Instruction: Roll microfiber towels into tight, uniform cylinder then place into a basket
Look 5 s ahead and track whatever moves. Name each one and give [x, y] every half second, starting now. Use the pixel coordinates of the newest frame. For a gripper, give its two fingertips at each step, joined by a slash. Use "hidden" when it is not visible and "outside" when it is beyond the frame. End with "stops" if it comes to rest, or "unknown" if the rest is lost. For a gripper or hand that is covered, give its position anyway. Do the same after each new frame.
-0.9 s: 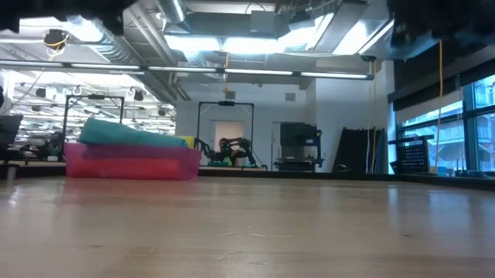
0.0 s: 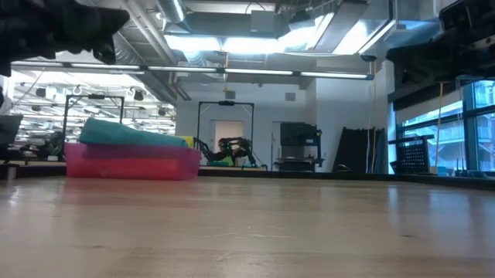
robot's left gripper: [129, 18]/[129, 18] [114, 44]/[114, 44] [116, 56]/[114, 55] stops
robot's right gripper: [388, 48]/[387, 49] [416, 52]/[416, 52] [407, 57]/[404, 58] stops

